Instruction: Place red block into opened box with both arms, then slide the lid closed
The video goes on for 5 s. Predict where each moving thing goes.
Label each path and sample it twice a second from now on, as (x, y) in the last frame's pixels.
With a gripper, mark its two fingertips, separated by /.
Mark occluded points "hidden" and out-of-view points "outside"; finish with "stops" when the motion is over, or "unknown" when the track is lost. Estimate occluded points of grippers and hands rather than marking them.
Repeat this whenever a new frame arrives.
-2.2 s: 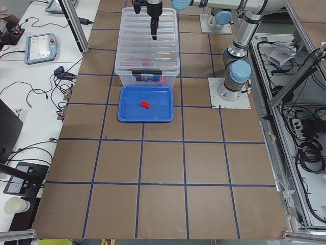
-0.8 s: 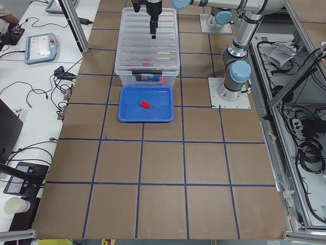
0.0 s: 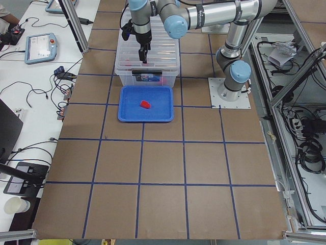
red block: (146, 104) (146, 104) (146, 104) (146, 104) (146, 104) (146, 104) (144, 103) (140, 100) (137, 92) (135, 61) (142, 54)
clear ribbed plastic lid: (148, 39) (148, 37) (148, 36) (148, 30) (149, 25) (149, 19) stops
left gripper: (145, 63)/(143, 59) (139, 85)/(139, 81) (134, 105)/(136, 101) (136, 107)/(139, 103) (138, 109)/(141, 104) (141, 111)/(144, 106) (140, 109)/(142, 104) (137, 105)/(140, 101) (135, 96)/(137, 92) (133, 65)/(135, 61) (140, 58)/(142, 55)
right gripper: outside outside (151, 10)/(150, 8) (150, 6)/(150, 5) (149, 3)/(149, 2) outside outside outside outside outside outside

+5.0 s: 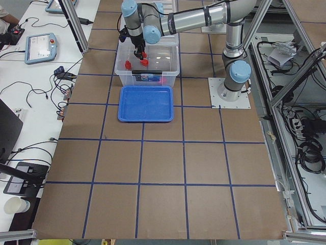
left gripper: (141, 58)/(143, 55) (143, 63)/(145, 60) (146, 69)/(148, 65) (148, 73)/(149, 69) (146, 72)/(148, 68) (145, 71)/(147, 66) (146, 62)/(147, 57) (147, 49)/(148, 45) (149, 37)/(149, 33) (150, 32)/(150, 28) (151, 31)/(151, 27)

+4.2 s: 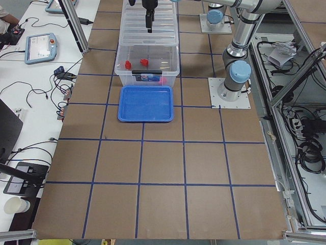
clear ribbed plastic lid: (149, 18) (149, 18) (149, 18) (149, 19) (149, 21) (149, 25) (148, 31) (148, 35) (148, 37) stops

